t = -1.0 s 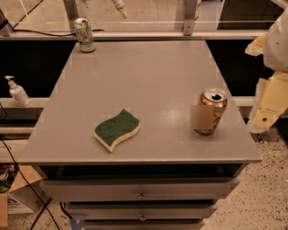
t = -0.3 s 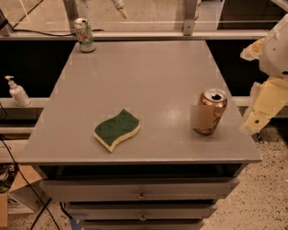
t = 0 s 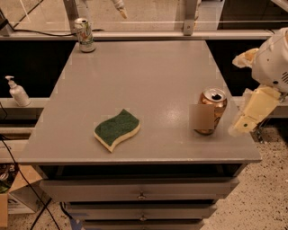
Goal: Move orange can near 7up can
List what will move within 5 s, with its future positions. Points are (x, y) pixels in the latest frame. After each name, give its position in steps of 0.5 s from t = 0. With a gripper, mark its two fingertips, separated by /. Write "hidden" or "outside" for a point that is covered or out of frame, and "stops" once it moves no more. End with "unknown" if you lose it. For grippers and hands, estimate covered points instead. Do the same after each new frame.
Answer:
orange can: (210, 111) (210, 111) (210, 111) (210, 111) (207, 109) (196, 104) (181, 93) (169, 83) (171, 84) (169, 81) (161, 72)
robot gripper: (232, 133)/(234, 62) (231, 135)/(235, 66) (223, 138)/(230, 76) (211, 135)/(218, 86) (198, 124)/(208, 92) (187, 116)/(196, 88) (173, 103)/(181, 77) (161, 92)/(169, 66) (162, 93)/(171, 67) (160, 89)/(169, 66) (153, 79)/(162, 58)

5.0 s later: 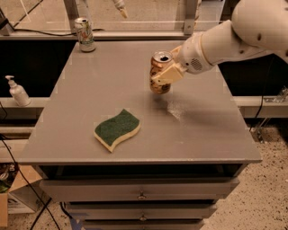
orange can: (161, 72) (154, 66) (147, 60) (132, 48) (133, 50) (125, 53) (117, 51) (111, 47) (105, 44) (103, 42) (101, 41)
robot gripper: (153, 79)/(162, 58) (146, 72)/(155, 53) (139, 65)/(148, 49) (124, 52)/(133, 37) (124, 54)/(134, 40) (116, 56)/(126, 43) (109, 55)/(119, 41) (103, 51)/(113, 38) (98, 47)/(107, 35) (93, 50)/(101, 32) (88, 53)/(96, 30)

